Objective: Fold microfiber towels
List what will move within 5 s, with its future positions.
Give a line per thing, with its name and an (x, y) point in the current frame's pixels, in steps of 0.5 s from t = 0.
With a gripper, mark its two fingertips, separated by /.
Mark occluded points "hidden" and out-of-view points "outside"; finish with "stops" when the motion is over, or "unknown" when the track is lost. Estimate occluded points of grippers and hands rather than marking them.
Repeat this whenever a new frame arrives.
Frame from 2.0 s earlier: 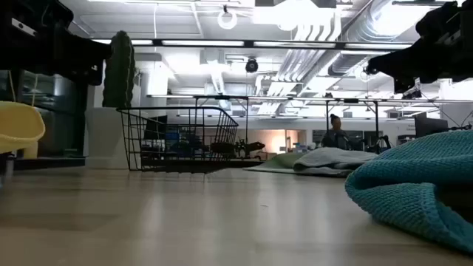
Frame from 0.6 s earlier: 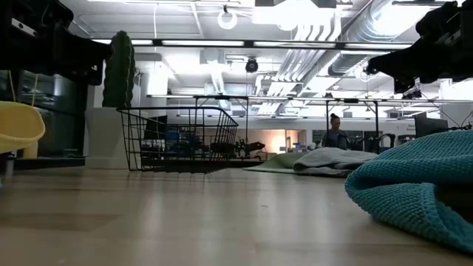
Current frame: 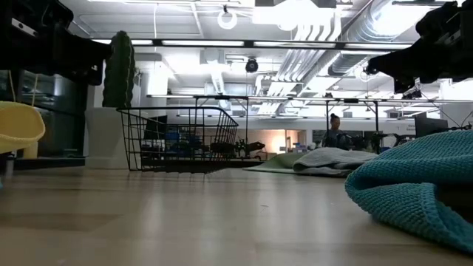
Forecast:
yellow microfiber towel: (16, 127) (16, 127) (16, 127) (16, 127) (16, 127) (16, 127) (16, 127) (18, 130) (21, 135) (26, 148) (27, 154)
robot's left gripper: (112, 35)/(112, 35) (112, 35)/(112, 35) (112, 35)/(112, 35) (112, 35)/(112, 35) (114, 11)/(113, 10) outside outside outside outside outside outside

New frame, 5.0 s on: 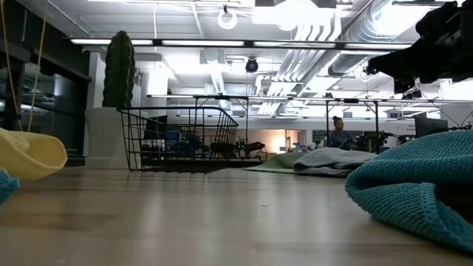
yellow microfiber towel: (27, 154) (27, 154) (27, 155) (44, 142) (87, 104) (155, 101) (221, 118) (208, 123) (195, 128) stops
robot's right gripper: (368, 65)/(368, 65) (368, 65)/(368, 65) (368, 65)/(368, 65) (368, 65)/(368, 65) (368, 65)/(368, 65) (368, 65)/(368, 65) (368, 65)/(368, 65) (368, 65)/(368, 65) outside (302, 18)/(302, 18) (270, 114)/(270, 116)

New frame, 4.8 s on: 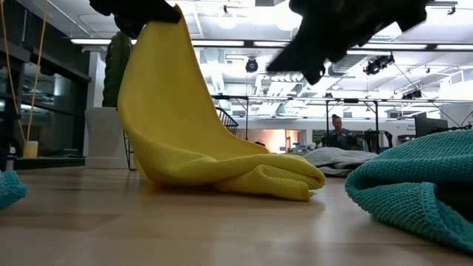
yellow microfiber towel: (195, 130) (195, 130) (200, 128) (206, 126) (205, 121) (178, 105) (151, 89) (142, 89) (146, 100) (146, 109) (144, 112)
robot's left gripper: outside outside outside (182, 0)/(182, 0) outside outside outside outside outside outside outside
robot's right gripper: (267, 77)/(267, 78) (259, 145)/(267, 145) (262, 155)/(273, 155) (269, 156)/(270, 156) (290, 71)/(290, 71) outside outside outside (294, 31)/(294, 34) (281, 85)/(280, 93) (199, 67)/(196, 72)

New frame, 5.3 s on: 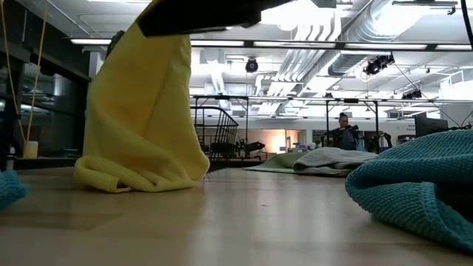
yellow microfiber towel: (143, 113) (147, 112) (158, 110) (164, 109) (164, 109) (164, 109) (170, 105) (180, 96) (195, 88) (220, 78) (201, 80)
robot's right gripper: (141, 26)/(142, 29) (150, 100)/(150, 100) (244, 130)/(244, 130) (286, 132)/(286, 132) (306, 147)/(306, 147) (258, 143)/(265, 148) (238, 153)/(251, 155) (248, 138)/(248, 139) (291, 26)/(291, 26) outside outside

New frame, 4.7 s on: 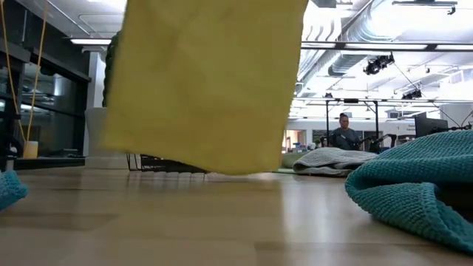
yellow microfiber towel: (205, 78) (198, 80) (127, 88) (141, 93) (200, 99) (196, 107) stops
robot's right gripper: outside outside outside outside (320, 41)/(321, 42) (257, 71)/(261, 78) (196, 71)/(201, 66) (218, 122)/(219, 122) (276, 139)/(276, 139) (271, 171)/(273, 168) (206, 120)/(214, 120)

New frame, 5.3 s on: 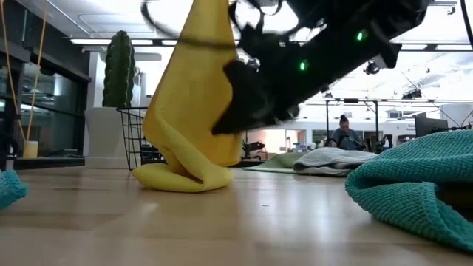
yellow microfiber towel: (194, 109) (198, 110) (198, 110) (201, 106) (208, 95) (210, 89) (212, 86) (213, 82) (211, 82) (207, 83) (203, 86)
robot's right gripper: (216, 134)/(227, 134) (245, 143)/(256, 140) (252, 144)/(264, 141) (256, 147)/(257, 147) (278, 92)/(278, 92) (305, 4)/(305, 4) outside outside outside outside outside

